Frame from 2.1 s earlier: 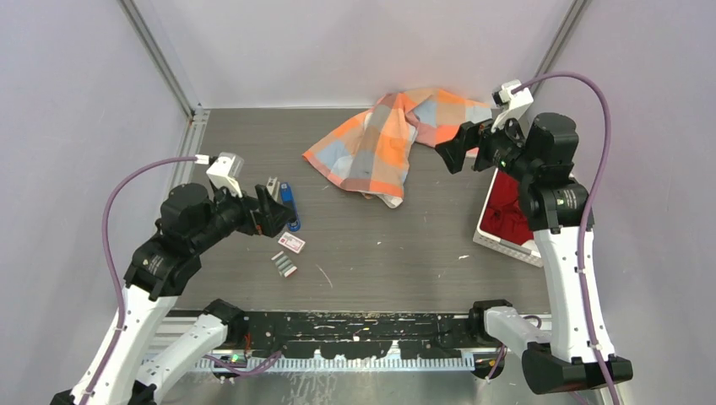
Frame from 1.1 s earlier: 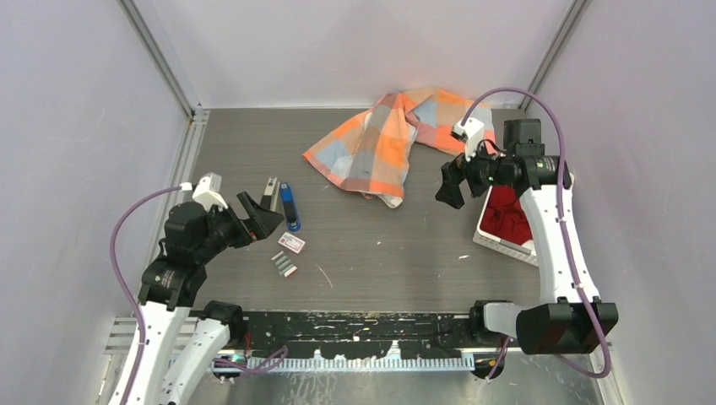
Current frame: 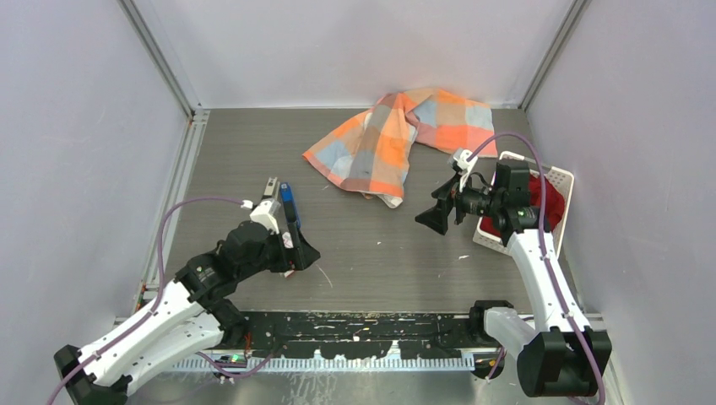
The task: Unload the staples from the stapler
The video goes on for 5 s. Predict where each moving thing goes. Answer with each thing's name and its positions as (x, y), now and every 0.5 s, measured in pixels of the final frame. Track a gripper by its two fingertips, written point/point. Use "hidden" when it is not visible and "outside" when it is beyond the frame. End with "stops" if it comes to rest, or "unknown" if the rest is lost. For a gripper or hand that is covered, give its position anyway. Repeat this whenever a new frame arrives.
robot's left gripper: (293, 254)/(318, 252) (281, 241)/(310, 240) (280, 240)/(308, 241) (276, 238)/(304, 240) (279, 239)/(306, 241) (282, 244)/(308, 245) (280, 244)/(306, 245) (281, 247)/(308, 248) (280, 238)/(308, 242) (289, 236)/(314, 239) (282, 227)/(305, 229)
robot's right gripper: (417, 216)/(432, 194) (417, 216)/(433, 194) (418, 218)/(434, 196) (418, 218)/(434, 196) (415, 220)/(430, 197) (412, 223)/(426, 200) (412, 223)/(427, 200) (412, 223)/(427, 200) (410, 225)/(424, 205) stops

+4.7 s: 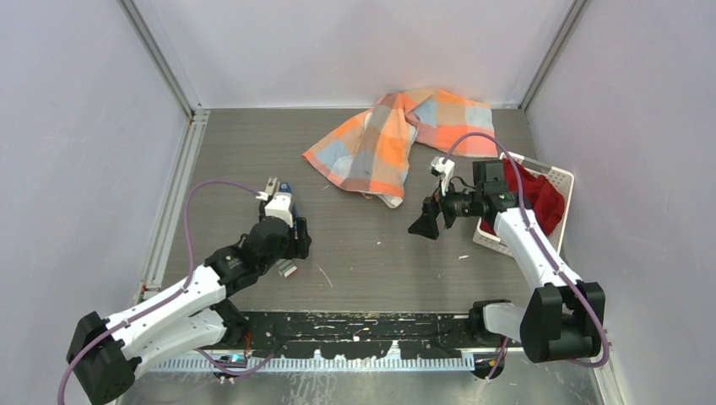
blue stapler: (290, 207) hidden hidden (302, 210) (333, 218) (363, 249) (375, 258) stops
robot's left gripper: (288, 235)/(310, 238) (280, 219)/(303, 221) (278, 215)/(297, 215) (291, 211)/(296, 210) (321, 221)/(328, 223) (351, 252)/(356, 258) (365, 249)/(372, 261) (321, 242)/(340, 262) (302, 242)/(324, 255) (302, 247)/(324, 261) (327, 254)/(344, 276)
robot's right gripper: (409, 229)/(422, 209) (407, 227)/(421, 206) (404, 230)/(417, 208) (404, 230)/(417, 208) (404, 230)/(417, 207) (403, 232)/(415, 208) (401, 250)/(404, 219) (396, 273)/(384, 245) (364, 268)/(356, 248) (357, 267)/(354, 258) (373, 248)/(371, 237)

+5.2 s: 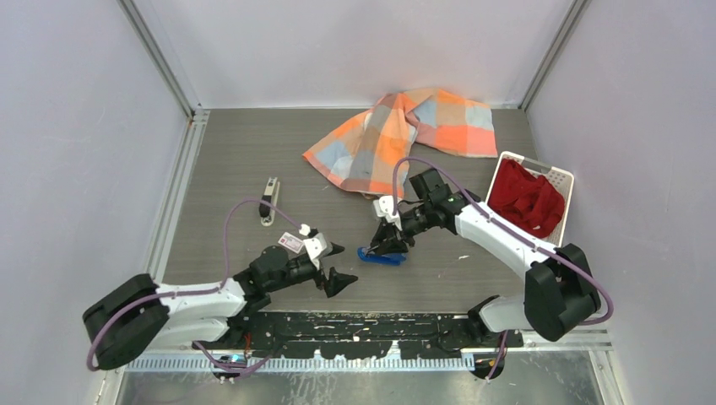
blue stapler: (381, 256) (384, 256) (383, 256) (384, 254) (386, 249) (388, 244) stops
robot's left gripper: (345, 249)/(358, 275) (373, 239)/(381, 264) (376, 243)/(382, 261) (366, 246)/(371, 258) (360, 244)/(366, 254) (357, 247)/(363, 258) (353, 250)/(359, 259) (348, 246)/(361, 261) (333, 232)/(350, 248) (333, 247)/(348, 262) (336, 243)/(351, 257)
robot's right gripper: (375, 252)/(372, 242) (379, 252)/(376, 242) (380, 252)/(376, 241) (391, 243)/(389, 233) (412, 231)/(411, 219) (433, 228)/(434, 216) (434, 233)/(435, 222) (434, 239)/(435, 228) stops

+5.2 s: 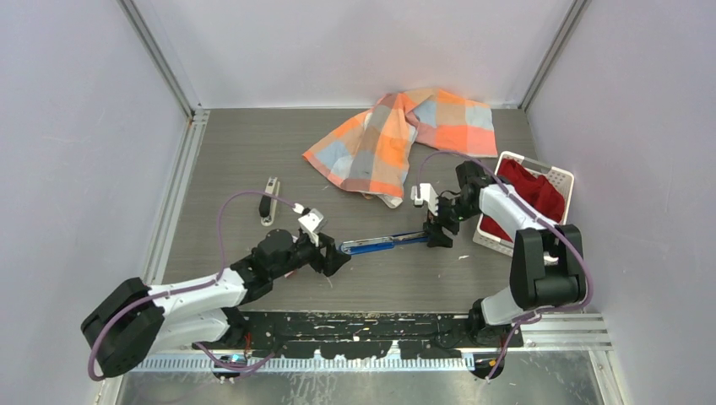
blue stapler: (389, 242) (390, 242) (390, 242) (389, 239) (383, 222) (382, 215) (383, 214) (382, 214) (377, 217) (367, 217) (377, 226)
robot's left gripper: (335, 241)/(350, 255) (323, 247)/(338, 259) (318, 254)/(333, 265) (320, 253)/(337, 264) (336, 239)/(352, 247) (360, 215)/(374, 221) (366, 195)/(378, 196) (377, 187)/(381, 186) (378, 192)/(383, 194) (365, 189)/(368, 189) (374, 204)/(378, 203)
robot's right gripper: (428, 245)/(430, 222) (390, 250)/(386, 225) (384, 248)/(382, 235) (384, 241)/(384, 236) (379, 219)/(380, 215) (381, 208)/(382, 206) (381, 204)/(381, 202) (381, 205)/(381, 204) (380, 211)/(382, 206) (405, 199)/(411, 188) (418, 192)/(427, 181)

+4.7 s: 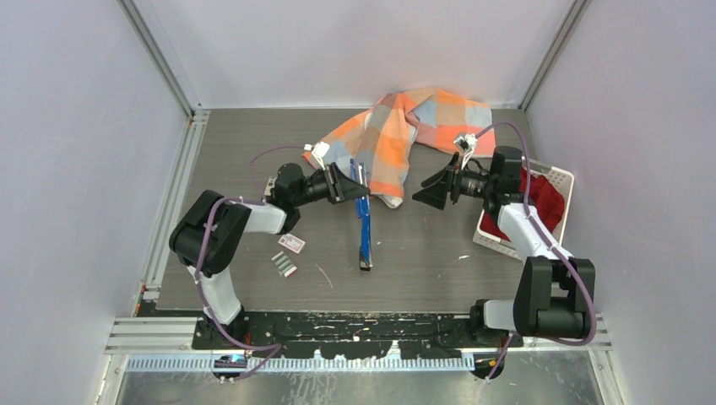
blue stapler: (362, 216) (384, 232) (396, 223) (392, 230) (390, 228) (378, 223) (357, 218) (334, 223) (326, 234) (324, 241) (319, 242)
robot's left gripper: (367, 191)/(370, 190) (382, 212)/(386, 210) (390, 224)/(395, 224) (386, 232)/(392, 235) (383, 227)/(389, 231) (373, 215)/(382, 217) (345, 207)/(355, 205) (322, 217)/(333, 216) (315, 231)/(325, 230) (320, 241)/(330, 240) (313, 231)/(323, 227)
robot's right gripper: (413, 195)/(420, 184) (420, 191)/(429, 180) (422, 190)/(431, 179) (410, 208)/(419, 203) (404, 219)/(407, 218) (392, 230)/(394, 228) (365, 245)/(366, 242) (361, 245)/(365, 233) (365, 258)/(351, 226) (350, 245)/(336, 217) (345, 245)/(341, 237)

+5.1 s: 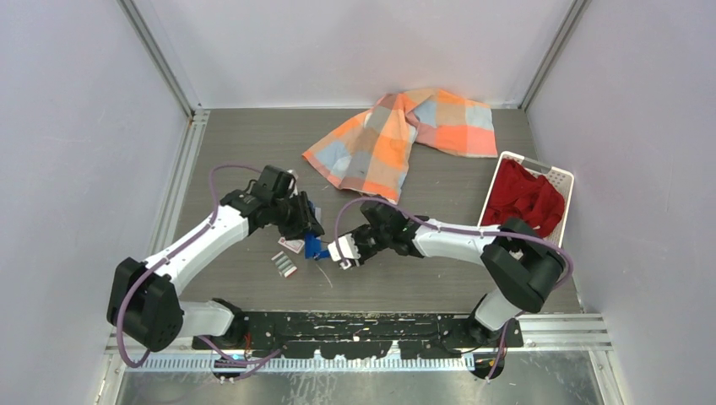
blue stapler: (318, 242) (319, 236) (320, 228) (320, 226) (319, 225) (323, 222) (333, 215) (342, 208) (362, 216) (378, 223) (368, 234)
robot's left gripper: (311, 234)/(321, 230) (300, 227)/(309, 220) (301, 219)/(311, 214) (304, 216)/(314, 211) (305, 215)/(319, 207) (305, 210)/(317, 204) (309, 204)/(320, 198) (347, 195)/(355, 190) (380, 210)/(386, 205) (392, 216)/(396, 211) (377, 227)/(381, 224)
robot's right gripper: (344, 255)/(341, 245) (340, 269)/(340, 260) (337, 264)/(339, 259) (336, 260)/(339, 256) (333, 258)/(335, 254) (334, 255)/(335, 251) (336, 253)/(337, 247) (362, 237)/(363, 228) (383, 233)/(385, 218) (399, 215)/(409, 185) (395, 218)/(401, 188)

